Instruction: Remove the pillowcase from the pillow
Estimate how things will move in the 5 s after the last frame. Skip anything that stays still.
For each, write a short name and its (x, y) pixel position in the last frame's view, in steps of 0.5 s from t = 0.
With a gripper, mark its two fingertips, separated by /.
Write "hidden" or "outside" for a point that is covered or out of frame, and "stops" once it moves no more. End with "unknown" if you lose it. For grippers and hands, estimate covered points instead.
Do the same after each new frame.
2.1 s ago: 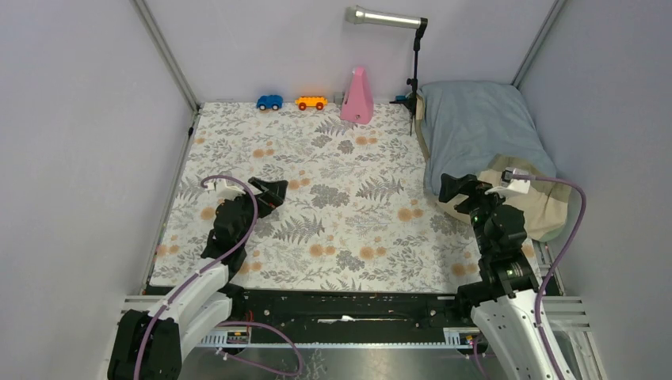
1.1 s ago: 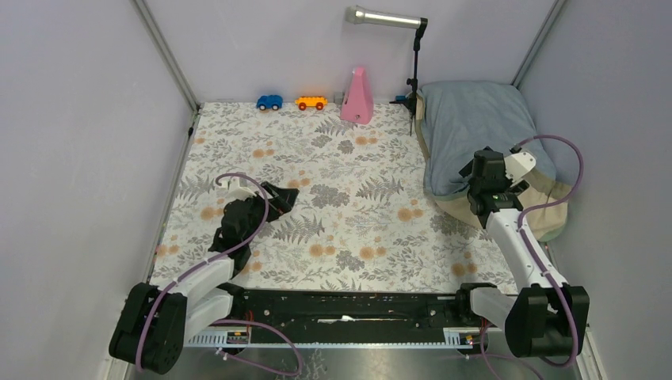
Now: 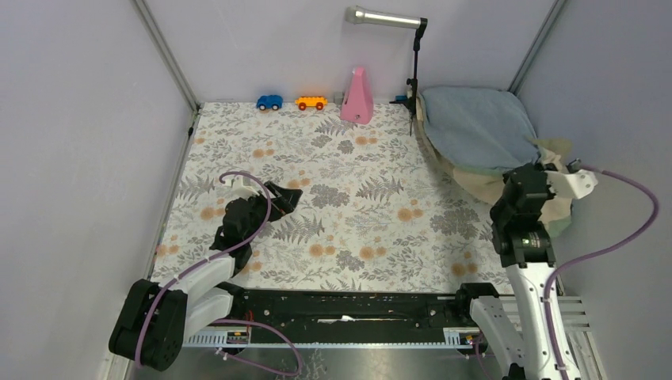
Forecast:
blue, beige and green pillowcase: (491, 154) (502, 160) (424, 196) (347, 189) (322, 224) (320, 225) (331, 221) (380, 215) (371, 215) (353, 214) (353, 214)
robot's left gripper: (282, 198)/(300, 190) (283, 198)/(302, 190) (282, 197)/(301, 189) (262, 191)/(281, 180) (255, 204)/(275, 189) (232, 215)/(246, 192) (245, 206)/(264, 188) (280, 197)/(300, 188) (310, 194)/(310, 194) (269, 197)/(284, 188) (275, 178)/(301, 165)
robot's right gripper: (531, 164)/(531, 164) (515, 105)/(515, 105) (384, 116)/(384, 116) (324, 61)/(330, 61) (348, 150)/(376, 149) (379, 170)/(407, 173) (405, 178)/(405, 178) (445, 170)/(457, 178) (439, 168)/(462, 182) (434, 160)/(459, 173) (409, 179)/(435, 188)

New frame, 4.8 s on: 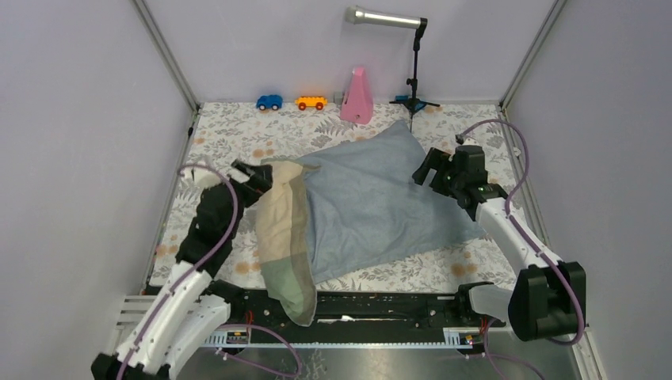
blue, beige and green pillowcase: (353, 214) (353, 214) (353, 214) (353, 214) (353, 214) (352, 214) (353, 212) (367, 217) (373, 219) stops
robot's left gripper: (250, 183)/(271, 166) (290, 194)/(318, 192) (242, 198)/(243, 197) (270, 198)/(297, 191) (290, 201)/(303, 199) (298, 202)/(299, 202) (242, 176)/(242, 176) (218, 175)/(218, 175) (230, 181)/(260, 169) (275, 207)/(296, 197) (296, 216)/(314, 208)
robot's right gripper: (413, 175)/(439, 184) (416, 176)/(442, 187) (420, 179)/(444, 191) (418, 178)/(442, 190) (417, 179)/(442, 191) (415, 180)/(440, 192) (428, 186)/(428, 186) (485, 191)/(487, 193) (438, 160)/(462, 174) (383, 183)/(409, 188) (369, 192)/(397, 192)

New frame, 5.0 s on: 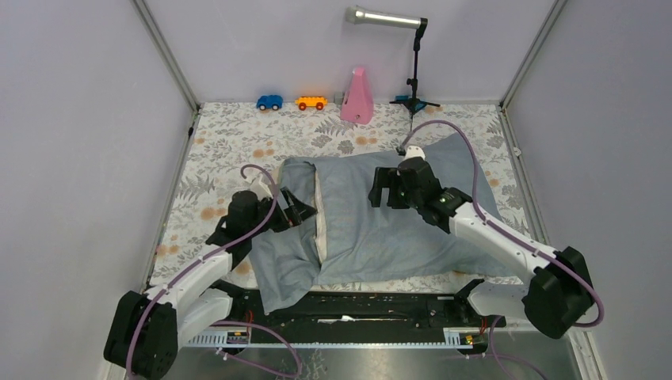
blue, beige and green pillowcase: (373, 219) (373, 219) (374, 219) (377, 219) (378, 219) (376, 216) (388, 213) (395, 218) (391, 218) (399, 228) (400, 229)
white pillow with yellow edge: (393, 212) (393, 212) (393, 212) (393, 212) (393, 212) (382, 205) (352, 198) (366, 207) (363, 208) (345, 200) (343, 197)
robot's left gripper: (298, 216)/(316, 209) (303, 219)/(320, 214) (304, 215)/(321, 213) (306, 217)/(322, 214) (324, 217)/(335, 213) (327, 197)/(327, 197) (299, 187)/(300, 187) (324, 199)/(324, 199) (321, 196)/(322, 196) (303, 185)/(304, 186) (312, 181)/(312, 180)
robot's right gripper: (370, 195)/(398, 195) (361, 209)/(388, 208) (374, 207)/(375, 207) (387, 199)/(387, 199) (385, 200)/(385, 200) (405, 196)/(405, 196) (415, 187)/(438, 193) (352, 172)/(381, 165) (362, 163)/(384, 158) (404, 163)/(433, 164) (370, 180)/(403, 173)

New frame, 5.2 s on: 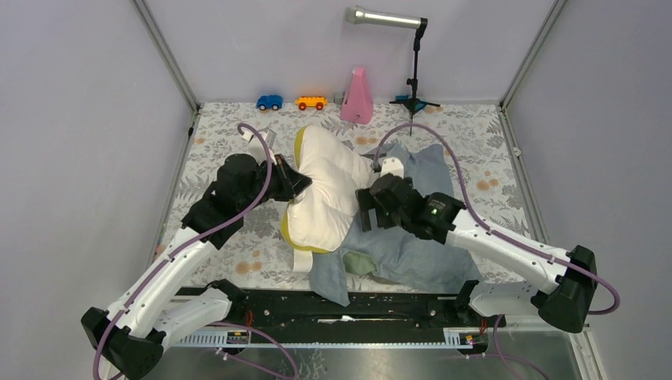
blue, beige and green pillowcase: (401, 229) (376, 219) (372, 215) (374, 213) (374, 213) (375, 207) stops
white pillow with yellow edge: (342, 195) (305, 183) (299, 193) (300, 206) (300, 206) (312, 182) (318, 171) stops
robot's left gripper: (309, 179)/(310, 179) (249, 162)/(250, 162) (251, 168)/(259, 166) (247, 174)/(279, 164) (283, 227)/(311, 217) (296, 205)/(317, 194) (301, 177)/(322, 166) (280, 216)/(298, 198) (282, 237)/(299, 215) (296, 211)/(311, 190) (298, 201)/(306, 188)
robot's right gripper: (363, 217)/(394, 208) (408, 226)/(422, 228) (410, 202)/(440, 206) (385, 211)/(415, 208) (372, 214)/(401, 211) (372, 214)/(398, 217) (379, 216)/(406, 218) (377, 208)/(404, 210) (363, 217)/(390, 217) (346, 227)/(374, 215) (368, 230)/(368, 230)

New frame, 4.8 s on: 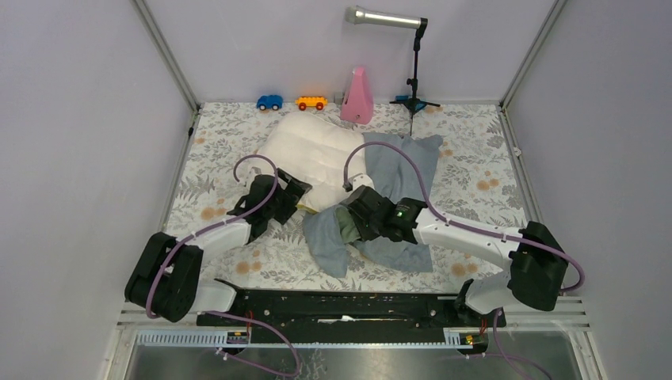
blue, beige and green pillowcase: (380, 205) (372, 204) (380, 209) (399, 216) (404, 218) (411, 217) (413, 217) (412, 217) (388, 208) (405, 184) (447, 152)
white pillow with yellow edge: (320, 166) (313, 165) (299, 176) (291, 194) (306, 193) (311, 196) (311, 196) (308, 193) (263, 168) (237, 173) (245, 170)
robot's left gripper: (295, 207)/(309, 186) (285, 186)/(285, 185) (256, 194)/(256, 194) (244, 203)/(245, 200) (269, 193)/(291, 174) (294, 193)/(328, 191) (341, 202)/(370, 216) (364, 220)/(382, 230) (284, 197)/(285, 197) (253, 192)/(253, 191) (286, 174)/(287, 173)
robot's right gripper: (361, 230)/(368, 227) (386, 220)/(386, 220) (433, 203)/(433, 203) (447, 203)/(447, 203) (379, 218)/(409, 211) (387, 202)/(417, 202) (410, 213)/(438, 222) (431, 216)/(431, 216) (441, 194)/(441, 194) (468, 117)/(468, 117) (439, 65)/(465, 82)

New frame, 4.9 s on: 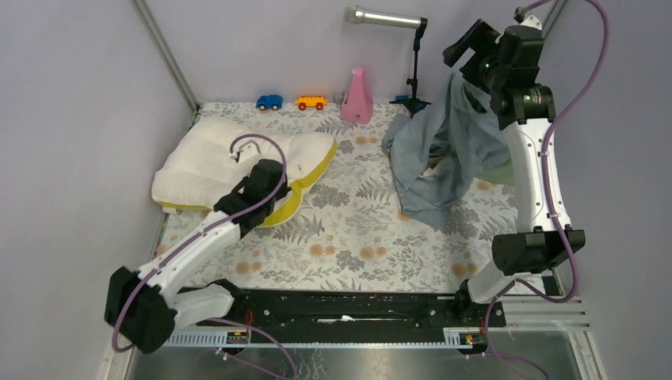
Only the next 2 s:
white pillow with yellow edge: (242, 171) (264, 165) stops
robot's left gripper: (280, 181)/(280, 181) (294, 144)/(323, 138) (251, 176)/(283, 174) (232, 183)/(262, 179) (234, 180)/(262, 177)
robot's right gripper: (446, 51)/(472, 69) (436, 144)/(461, 155) (440, 180)/(466, 189) (442, 176)/(471, 180) (440, 180)/(468, 184)

